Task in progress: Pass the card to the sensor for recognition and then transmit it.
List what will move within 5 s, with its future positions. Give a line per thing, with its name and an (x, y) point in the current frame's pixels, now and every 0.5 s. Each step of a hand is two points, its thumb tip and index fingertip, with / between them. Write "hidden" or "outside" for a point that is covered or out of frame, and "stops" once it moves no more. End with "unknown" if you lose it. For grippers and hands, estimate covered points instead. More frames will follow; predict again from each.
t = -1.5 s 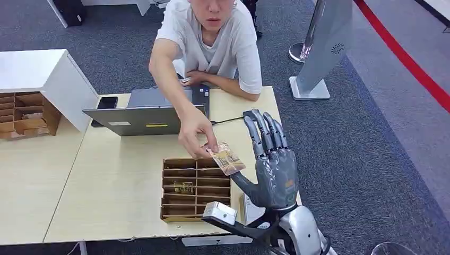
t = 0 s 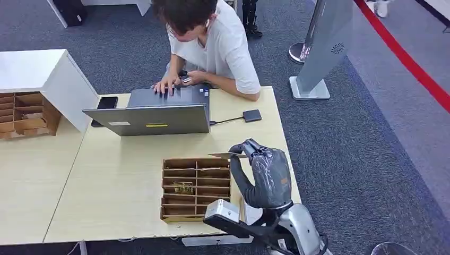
printed card: (228, 155) (222, 170) (216, 185) (230, 206) (244, 212) (254, 211) (258, 211) (259, 210) (259, 208) (258, 205) (258, 202)
robot hand: (234, 157)/(232, 150) (230, 171)/(228, 162) (226, 185)/(224, 174) (241, 204)/(238, 194) (255, 210)/(251, 200) (262, 211)/(260, 202) (265, 211)/(264, 201) (266, 210)/(265, 200) (266, 208)/(265, 199) (265, 205)/(265, 195) (265, 201)/(266, 192)

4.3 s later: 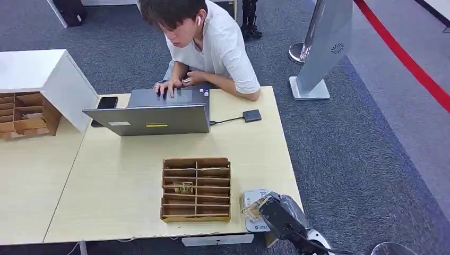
printed card: (259, 207) (257, 201) (259, 202) (260, 203) (260, 203) (260, 203) (260, 203) (260, 203) (261, 200) (264, 192) (271, 179)
robot hand: (266, 207)/(265, 198) (265, 201)/(266, 192) (266, 201)/(267, 192) (267, 201)/(269, 192) (268, 201)/(269, 192) (267, 201)/(269, 192) (267, 201)/(269, 192) (267, 201)/(269, 192) (268, 198)/(270, 189) (270, 191)/(273, 182) (275, 180)/(279, 171)
human hand on the left: (181, 85)/(172, 96) (181, 85)/(169, 95) (181, 85)/(171, 96) (180, 84)/(170, 96) (179, 83)/(167, 94) (185, 72)/(171, 82) (192, 65)/(175, 74) (191, 65)/(182, 73) (191, 65)/(183, 74) (192, 64)/(181, 74) (192, 57)/(179, 68)
human hand on the right: (187, 73)/(182, 82) (187, 73)/(182, 82) (187, 73)/(182, 82) (187, 73)/(182, 82) (187, 73)/(182, 82) (186, 72)/(180, 82) (183, 66)/(178, 79) (185, 59)/(178, 75) (187, 61)/(180, 76) (186, 64)/(181, 78) (181, 69)/(181, 82)

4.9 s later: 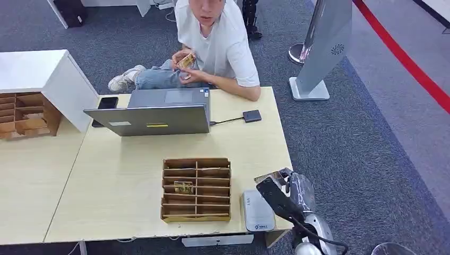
printed card: (270, 180) (274, 173) (278, 157) (264, 144) (243, 127) (222, 110) (201, 94) (165, 45) (186, 74) stops
robot hand: (274, 181)/(278, 173) (278, 175)/(283, 167) (285, 160)/(287, 153) (272, 146)/(273, 138) (254, 149)/(260, 127) (236, 151)/(247, 116) (217, 154)/(234, 106) (209, 170)/(219, 119) (200, 185)/(198, 133) (194, 192)/(185, 143) (197, 192)/(187, 145)
human hand on the left: (191, 54)/(178, 66) (195, 67)/(181, 77) (194, 68)/(179, 80) (192, 67)/(177, 82) (194, 73)/(180, 91) (195, 78)/(184, 100) (197, 84)/(187, 109) (162, 43)/(157, 60) (187, 67)/(179, 77) (195, 66)/(179, 79) (196, 67)/(180, 80)

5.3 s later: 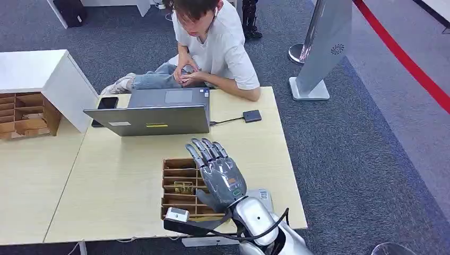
small yellow packet: hidden hidden hidden (213, 170) (213, 170) (213, 170) (208, 164) (202, 158) (200, 150) (208, 133) (209, 116)
robot hand: (198, 192)/(188, 146) (207, 189)/(197, 152) (209, 184)/(201, 156) (211, 179)/(206, 159) (211, 177)/(208, 162) (212, 175)/(210, 166) (210, 166)/(207, 158) (209, 158)/(204, 151) (209, 147)/(203, 141) (217, 130)/(212, 124) (222, 125)/(222, 111)
human hand on the left: (196, 68)/(180, 81) (193, 58)/(179, 73) (193, 57)/(180, 73) (192, 57)/(180, 73) (196, 67)/(182, 78) (197, 63)/(183, 73) (196, 63)/(181, 72) (194, 62)/(178, 72) (196, 66)/(178, 77) (209, 84)/(187, 101) (213, 91)/(190, 110)

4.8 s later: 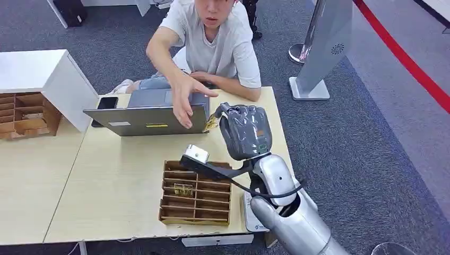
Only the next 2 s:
small yellow packet: (212, 123) (204, 106) (196, 89) (188, 73) hidden
robot hand: (222, 120)/(217, 114) (222, 134)/(229, 107) (223, 148)/(241, 100) (223, 162)/(253, 94) (255, 176)/(265, 106)
human hand on the left: (217, 94)/(192, 115) (207, 87)/(187, 104) (197, 80)/(182, 92) (187, 73)/(177, 81) (194, 70)/(181, 85)
human hand on the right: (188, 75)/(184, 83) (186, 76)/(183, 83) (183, 77)/(182, 83) stops

